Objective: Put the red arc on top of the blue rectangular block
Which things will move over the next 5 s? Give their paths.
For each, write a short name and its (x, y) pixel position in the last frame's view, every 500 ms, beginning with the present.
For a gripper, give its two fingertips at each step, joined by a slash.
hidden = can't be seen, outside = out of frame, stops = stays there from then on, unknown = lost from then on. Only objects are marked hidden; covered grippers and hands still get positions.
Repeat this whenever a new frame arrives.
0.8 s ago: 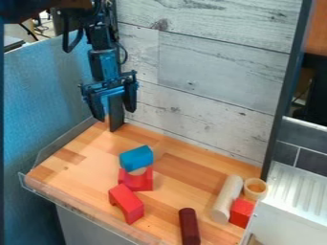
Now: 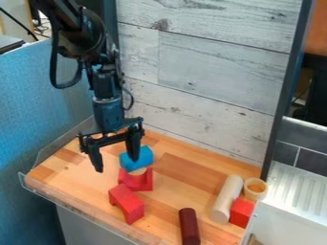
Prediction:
red arch block: (126, 203) (126, 203) (126, 203) (126, 203) (126, 203) (128, 198) (130, 190) (121, 162) (120, 147) (122, 135) (129, 133)
black robot gripper: (100, 171)/(135, 161) (109, 185)/(143, 174) (118, 199)/(151, 187) (120, 204)/(153, 192) (117, 205)/(150, 194) (117, 203)/(146, 192) (119, 198)/(143, 188) (108, 170)/(132, 163) (107, 151)/(131, 152) (110, 137)/(132, 144) (116, 134)/(136, 143)

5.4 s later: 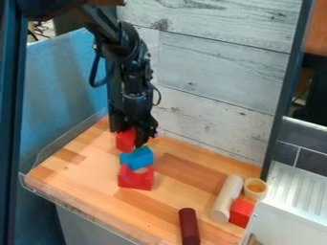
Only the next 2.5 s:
red arch block: (133, 137) (134, 145) (133, 146) (134, 145) (136, 145) (137, 145)
black robot gripper: (122, 137)/(138, 148) (123, 144)/(137, 155) (124, 144)/(136, 157) (125, 143)/(138, 156) (127, 143)/(140, 155) (128, 142)/(143, 155)

